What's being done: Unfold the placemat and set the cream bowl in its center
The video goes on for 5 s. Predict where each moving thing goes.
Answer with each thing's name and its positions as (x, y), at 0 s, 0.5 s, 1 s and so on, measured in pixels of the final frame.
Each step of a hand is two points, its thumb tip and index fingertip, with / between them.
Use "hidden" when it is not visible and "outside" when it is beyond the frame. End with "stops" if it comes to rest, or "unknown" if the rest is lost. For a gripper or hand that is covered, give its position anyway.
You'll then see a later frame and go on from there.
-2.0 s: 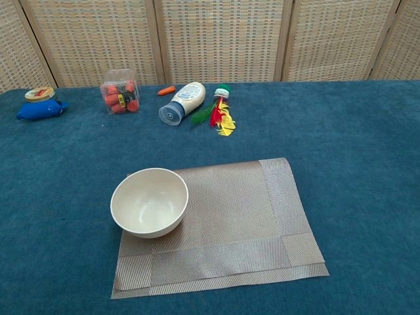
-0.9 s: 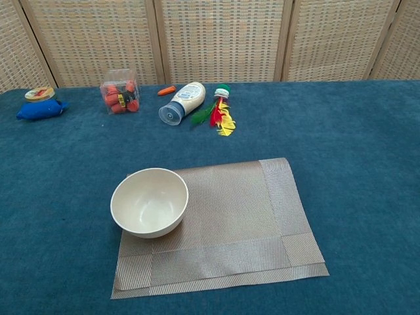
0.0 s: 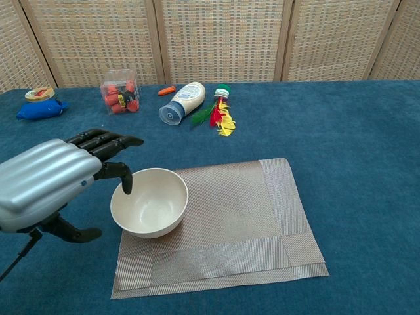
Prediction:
cream bowl: (150, 203) (150, 203) (152, 198) (136, 196) (86, 162) (36, 135) (14, 145) (18, 161) (22, 165) stops
left robot hand: (100, 233)/(127, 192) (116, 240)/(129, 215) (126, 229)/(125, 220) (100, 211)/(102, 203) (53, 181)/(54, 172) (9, 151)/(9, 145) (0, 162)/(0, 154) (0, 173)/(0, 165) (0, 174)/(3, 137) (0, 151)/(22, 108) (57, 201)/(77, 171)

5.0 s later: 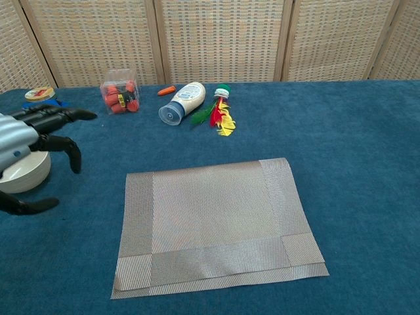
beige woven placemat: (215, 228) (215, 228) (215, 228) (215, 228) (215, 227) (215, 227) (215, 227) (213, 224) (207, 206) (207, 181) (205, 192)
left robot hand: (57, 201)/(77, 171) (91, 258)/(108, 232) (109, 286)/(126, 262) (116, 287)/(131, 268) (121, 285)/(133, 273) (123, 280)/(130, 275) (122, 259)/(127, 258) (122, 194)/(125, 192) (122, 106)/(125, 102) (107, 80)/(113, 66) (91, 91)/(110, 38)

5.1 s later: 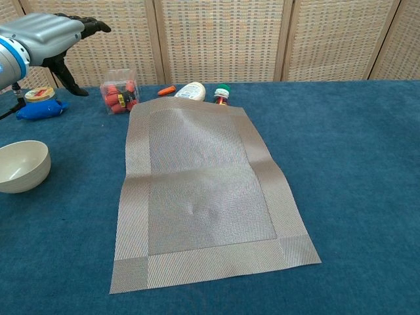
beige woven placemat: (204, 195) (204, 195) (204, 195) (204, 195) (204, 195) (204, 195) (204, 195) (203, 193) (200, 188) (201, 186) (201, 184)
right robot hand: outside outside outside outside (364, 250)/(317, 151) (330, 263)/(287, 173) (314, 273)/(274, 189) (301, 269)/(269, 193) (287, 252)/(263, 194) (289, 242)/(267, 193) (289, 235)/(268, 186)

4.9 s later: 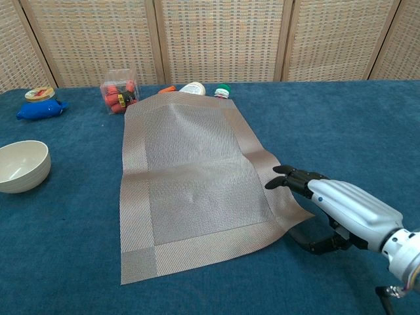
beige woven placemat: (200, 184) (200, 184) (199, 183) (198, 184) (198, 184) (198, 184) (198, 184) (203, 189) (232, 199) (291, 205) (303, 194)
right robot hand: (289, 230)/(266, 187) (286, 235)/(271, 191) (285, 222)/(275, 201) (291, 213)/(278, 202) (290, 209)/(280, 207) (289, 207)/(282, 211) (291, 210)/(283, 214) (304, 201)/(296, 205) (356, 194)/(346, 199) (419, 169)/(409, 173) (418, 136)/(415, 140)

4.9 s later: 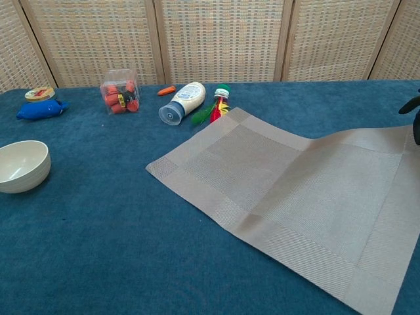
beige woven placemat: (302, 196) (306, 187) (308, 187) stops
left robot hand: outside outside outside outside (40, 152)/(73, 85) (93, 156)/(128, 99) (140, 174)/(176, 127) (157, 184)/(192, 143) (174, 177)/(202, 150) (181, 167)/(193, 158) (180, 164)/(184, 161)
right robot hand: (419, 140)/(419, 144) (411, 118)/(402, 123) outside outside outside outside outside outside outside outside outside

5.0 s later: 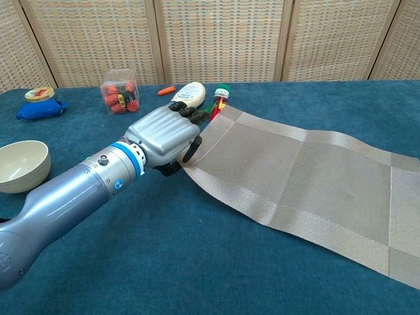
beige woven placemat: (310, 186) (304, 190) (265, 205) (258, 216) (252, 225) (249, 228) (247, 230) stops
left robot hand: (180, 164)/(184, 161) (171, 165)/(176, 161) (127, 201)/(133, 198) (119, 232)/(125, 229) (115, 258)/(121, 254) (103, 268)/(138, 241) (84, 259)/(144, 206) (16, 195)/(61, 144) outside outside (0, 184)/(1, 174)

